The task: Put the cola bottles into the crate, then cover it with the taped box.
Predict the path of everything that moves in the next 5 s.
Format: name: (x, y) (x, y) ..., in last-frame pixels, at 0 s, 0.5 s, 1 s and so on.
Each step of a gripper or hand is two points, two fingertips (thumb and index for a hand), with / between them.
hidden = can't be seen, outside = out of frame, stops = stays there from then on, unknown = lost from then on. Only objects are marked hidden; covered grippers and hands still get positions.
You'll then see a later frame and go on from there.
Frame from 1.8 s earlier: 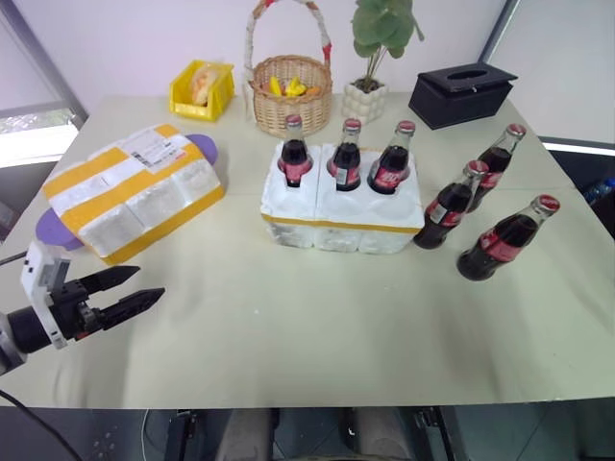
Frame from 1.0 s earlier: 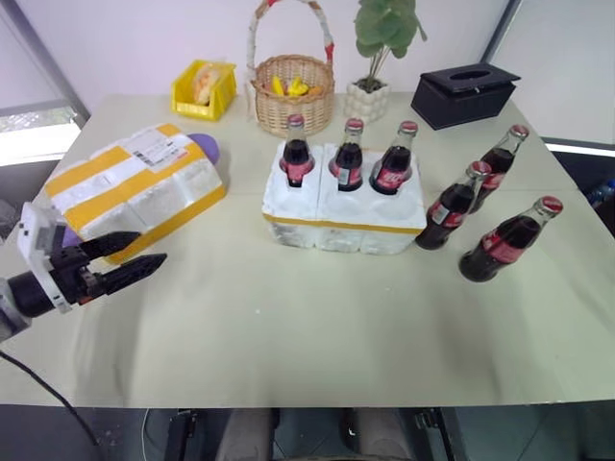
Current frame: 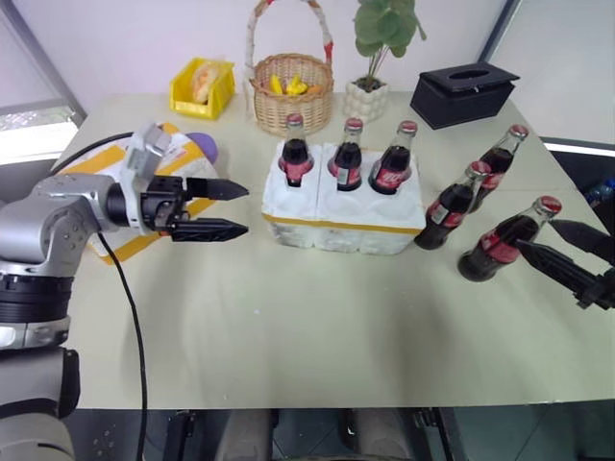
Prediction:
glass cola bottle: (504, 240) (504, 240) (504, 240) (505, 239) (512, 236) (540, 221) (513, 157) (388, 128) (305, 139) (285, 167) (284, 183)
left gripper: (249, 192)/(249, 229) (252, 192)/(251, 229) (256, 192)/(254, 230) (259, 192)/(257, 230) (259, 191)/(258, 230) (246, 191)/(248, 228) (228, 191)/(233, 224) (220, 191)/(228, 226) (220, 191)/(229, 228) (225, 185)/(235, 223) (236, 177)/(245, 218)
right gripper: (515, 242)/(549, 221) (504, 245)/(538, 230) (492, 248)/(527, 239) (482, 245)/(515, 240) (481, 238)/(511, 234) (500, 226)/(534, 219) (456, 184)/(499, 168) (343, 158)/(378, 138) (277, 163)/(303, 140) (259, 188)/(290, 155) (280, 202)/(308, 168)

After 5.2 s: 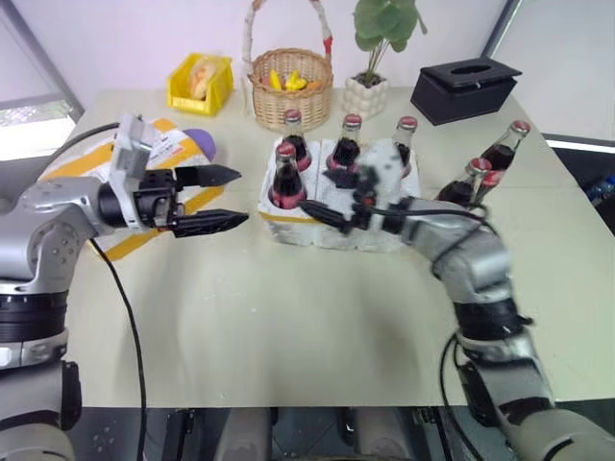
glass cola bottle: (449, 206) (449, 206) (440, 202) (440, 202) (440, 200) (441, 197) (443, 197) (433, 108) (367, 129) (342, 175) (335, 189)
glass cola bottle: (491, 169) (491, 169) (480, 164) stops
left gripper: (241, 175)/(249, 216) (273, 189)/(274, 234) (277, 187)/(278, 232) (271, 182)/(274, 227) (266, 180)/(270, 225) (265, 179)/(269, 224) (265, 175)/(269, 220) (265, 178)/(270, 224) (268, 181)/(273, 227) (273, 177)/(278, 225) (281, 171)/(286, 221)
right gripper: (297, 204)/(322, 172) (412, 255)/(448, 230) (472, 221)/(517, 215) (446, 214)/(487, 205) (431, 213)/(468, 201) (421, 203)/(454, 195) (421, 202)/(453, 195) (402, 128)/(437, 107) (340, 153)/(371, 128) (322, 190)/(350, 168) (339, 195)/(372, 174)

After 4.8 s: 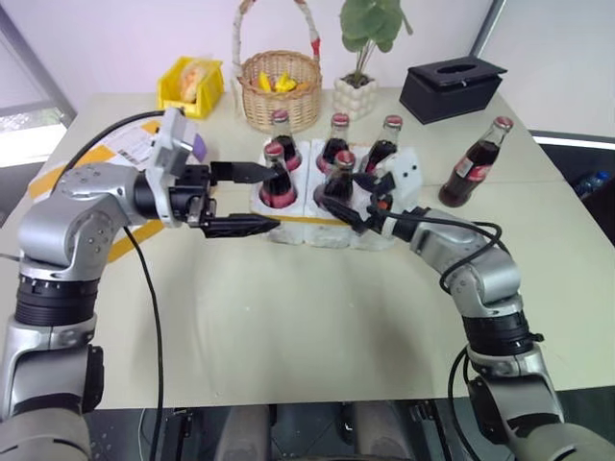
glass cola bottle: (480, 164) (476, 164) (473, 163) (470, 162) (470, 162) (467, 161) (466, 161) (450, 136) (430, 106) (394, 147) (383, 181)
left gripper: (278, 173)/(281, 223) (287, 168)/(294, 218) (296, 163)/(307, 214) (302, 158)/(315, 208) (297, 158)/(312, 207) (293, 157)/(308, 206) (292, 155)/(307, 206) (287, 158)/(302, 207) (282, 163)/(297, 209) (278, 167)/(292, 211) (278, 168)/(292, 213)
right gripper: (319, 198)/(351, 176) (369, 190)/(404, 172) (419, 181)/(457, 168) (460, 172)/(500, 162) (450, 164)/(488, 157) (435, 170)/(476, 157) (444, 164)/(476, 154) (426, 144)/(458, 132) (402, 120)/(435, 105) (369, 163)/(402, 146) (354, 194)/(391, 170)

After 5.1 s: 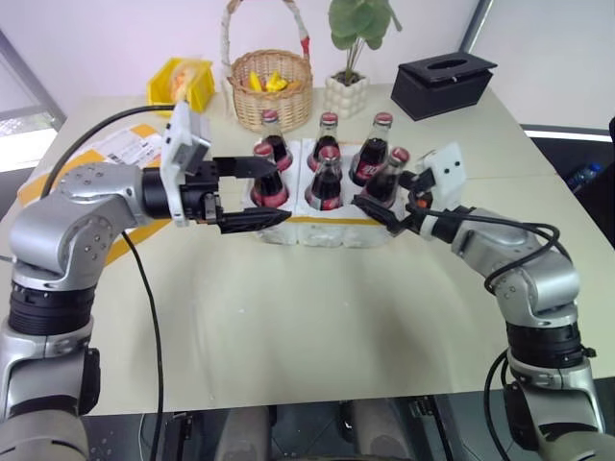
white foam box with yellow tape and purple handles: (113, 194) (113, 194) (113, 194) (113, 194) (113, 194) (113, 194) (119, 187) (116, 171) (138, 149) (189, 56) (285, 85)
left gripper: (278, 168)/(292, 213) (213, 190)/(232, 235) (149, 212)/(172, 257) (53, 249)/(78, 285) (5, 245)/(21, 273) (35, 228)/(57, 258) (53, 216)/(65, 237) (53, 197)/(61, 211) (65, 160)/(73, 175) (93, 62)/(100, 79) (178, 76)/(181, 92)
right gripper: (352, 199)/(389, 174) (402, 210)/(429, 172) (452, 222)/(469, 170) (445, 212)/(459, 164) (436, 209)/(449, 160) (447, 205)/(464, 152) (453, 199)/(474, 146) (456, 197)/(480, 144) (455, 199)/(480, 147) (459, 204)/(486, 158) (461, 206)/(490, 161)
human hand: outside outside outside outside outside outside (609, 154)/(604, 151) (598, 153)/(591, 150) (591, 152)/(585, 149) (593, 157)/(587, 157) (592, 157)/(586, 157)

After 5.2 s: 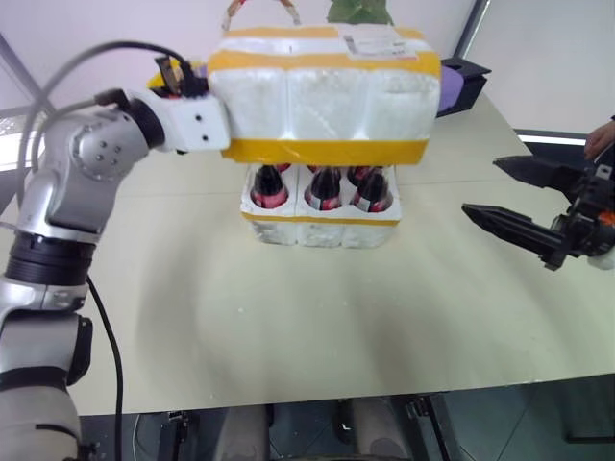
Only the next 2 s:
white foam box with yellow tape and purple handles: (323, 96) (329, 142) (327, 154) stops
left gripper: (211, 82)/(213, 97) (234, 122)/(234, 137) (236, 126)/(239, 166) (218, 137)/(228, 189) (201, 161)/(213, 205)
right gripper: (461, 206)/(492, 162) (458, 200)/(489, 156) (456, 200)/(488, 158) (460, 204)/(490, 164) (463, 216)/(490, 178)
human hand: (592, 158)/(586, 158) (593, 158)/(587, 157) (589, 152)/(583, 151) (585, 150)/(578, 149) (580, 152)/(574, 150)

